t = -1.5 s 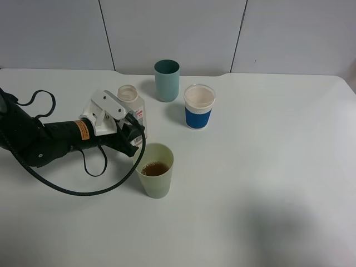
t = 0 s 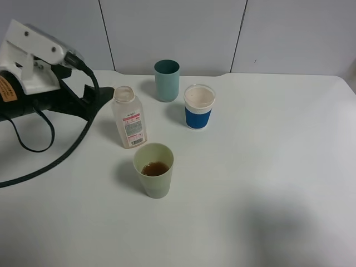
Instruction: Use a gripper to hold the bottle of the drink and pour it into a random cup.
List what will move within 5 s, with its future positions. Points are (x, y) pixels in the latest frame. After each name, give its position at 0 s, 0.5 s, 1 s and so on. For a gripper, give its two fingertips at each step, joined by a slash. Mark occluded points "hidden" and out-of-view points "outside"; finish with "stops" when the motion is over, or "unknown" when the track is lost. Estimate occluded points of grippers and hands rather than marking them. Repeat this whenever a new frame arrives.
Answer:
black robot gripper: (113, 94)/(112, 89) (84, 67)/(82, 59) outside outside outside outside outside outside outside outside outside

